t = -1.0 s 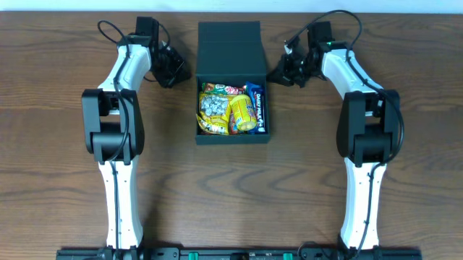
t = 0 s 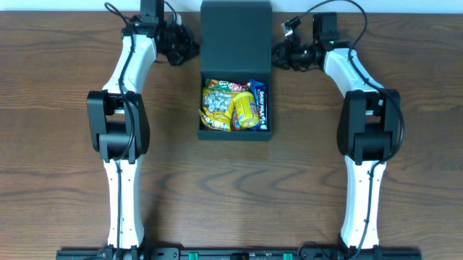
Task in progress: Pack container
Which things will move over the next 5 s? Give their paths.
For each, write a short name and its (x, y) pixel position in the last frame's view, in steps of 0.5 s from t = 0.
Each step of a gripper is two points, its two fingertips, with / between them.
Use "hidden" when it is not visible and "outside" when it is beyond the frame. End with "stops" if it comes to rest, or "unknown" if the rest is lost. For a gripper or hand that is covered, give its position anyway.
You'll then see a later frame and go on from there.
dark green box with hinged lid: (236, 71) (236, 69) (235, 85) (234, 104) stops
left gripper: (200, 51)/(199, 48) (196, 31)/(195, 27) (191, 31)/(190, 28) (177, 29)/(176, 24) (139, 78)/(135, 79) (139, 150)/(134, 159) (157, 187)/(150, 196) (156, 181)/(151, 192) (160, 167)/(157, 182) (168, 165)/(165, 181) (170, 167)/(166, 182)
right gripper: (272, 58)/(273, 52) (279, 40)/(280, 32) (286, 54)/(289, 42) (310, 64)/(317, 59) (344, 112)/(353, 115) (326, 157)/(338, 163) (302, 177)/(315, 186) stops

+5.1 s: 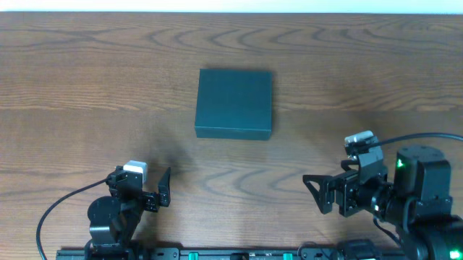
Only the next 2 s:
right gripper: (303, 176)/(317, 185) (307, 155)/(317, 170) (295, 174)/(303, 189) stops

